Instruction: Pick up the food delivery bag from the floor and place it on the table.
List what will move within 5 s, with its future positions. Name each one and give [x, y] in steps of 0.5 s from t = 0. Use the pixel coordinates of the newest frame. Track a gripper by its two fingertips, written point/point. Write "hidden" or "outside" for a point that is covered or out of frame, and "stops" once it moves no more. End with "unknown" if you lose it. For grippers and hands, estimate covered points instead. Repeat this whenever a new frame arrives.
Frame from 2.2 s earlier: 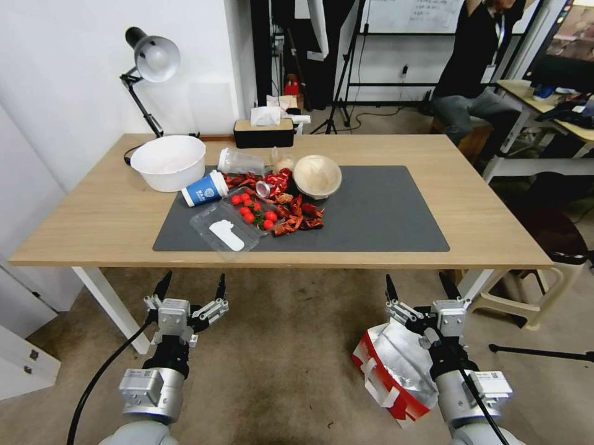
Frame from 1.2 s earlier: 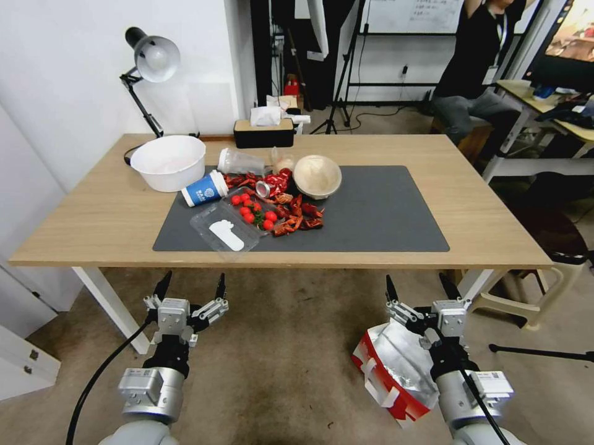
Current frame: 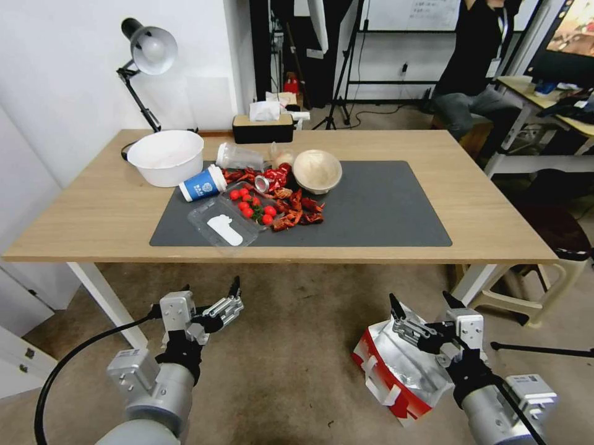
red and white delivery bag: [403, 366] [406, 363] [408, 361] [410, 359] [413, 356] [417, 353] [420, 351] [422, 349] [425, 346] [427, 344] [429, 342]

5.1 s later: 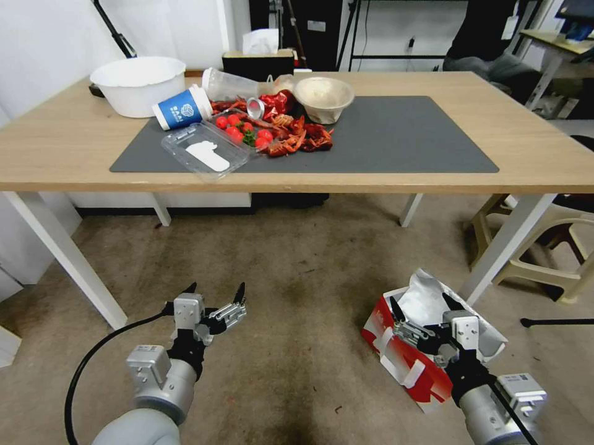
red and white delivery bag: [430, 341] [433, 338] [436, 335] [439, 332] [441, 329] [444, 325] [447, 322] stops
robot's right gripper: [442, 296]/[392, 300] [444, 295]/[393, 299] [443, 296]/[392, 299] [441, 296]/[391, 300] [440, 296]/[390, 300] [440, 296]/[390, 300] [440, 297]/[390, 301] [440, 298]/[390, 302] [458, 290]/[407, 292] [464, 255]/[420, 271] [477, 238]/[443, 257]

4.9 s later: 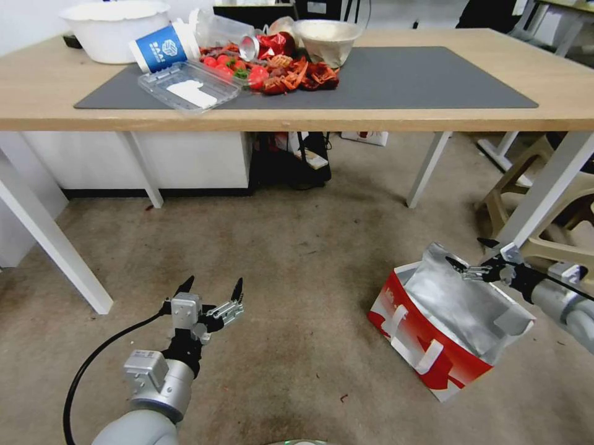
red and white delivery bag: [447, 322] [447, 322] [447, 322] [447, 322] [446, 325] [440, 333] [428, 349] [417, 359] [409, 363] [405, 363] [404, 365]
robot's left gripper: [195, 276]/[242, 278] [196, 279]/[242, 280] [190, 282]/[236, 282] [188, 281]/[234, 280] [186, 279]/[232, 279] [186, 278]/[233, 278] [184, 279]/[230, 278] [186, 280]/[233, 279] [180, 277]/[228, 275] stops
robot's right gripper: [473, 237]/[437, 256] [467, 237]/[439, 254] [444, 247]/[426, 263] [435, 253]/[429, 259] [431, 258]/[431, 258] [410, 253]/[410, 253] [399, 260]/[399, 260] [405, 264]/[405, 264] [402, 267]/[402, 267] [399, 270]/[399, 270] [397, 274]/[397, 274]

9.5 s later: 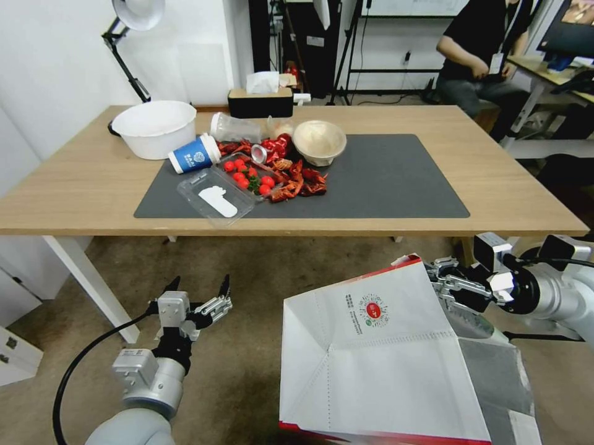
red and white delivery bag: [402, 368] [402, 368] [402, 368] [402, 368] [402, 368] [403, 366] [403, 360] [403, 351] [412, 287] [433, 198] [453, 171]
robot's right gripper: [396, 276]/[396, 276] [396, 274]/[396, 274] [395, 275]/[395, 275] [395, 275]/[395, 275] [395, 275]/[395, 275] [396, 273]/[396, 273] [395, 273]/[395, 273] [406, 251]/[406, 251] [446, 155]/[446, 155] [486, 72]/[486, 72] [518, 63]/[517, 63]

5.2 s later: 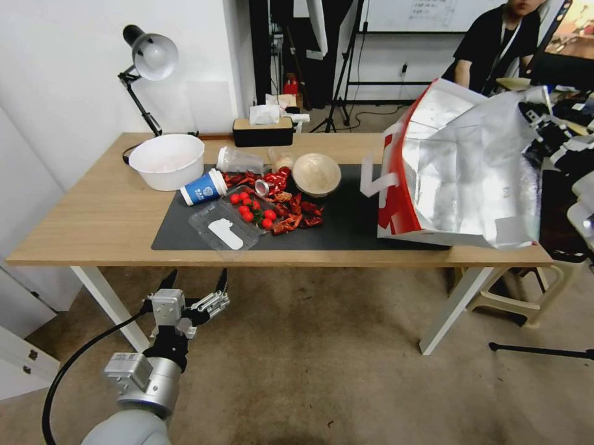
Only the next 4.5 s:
red and white delivery bag: [458, 170] [451, 170] [445, 170] stops
robot's right gripper: [525, 89]/[525, 89] [526, 119]/[526, 118] [515, 115]/[515, 114] [515, 116]/[514, 116] [517, 117]/[517, 117] [534, 119]/[519, 107] [537, 131]/[507, 110] [537, 130]/[505, 110] [540, 130]/[507, 112] [542, 129]/[507, 112]

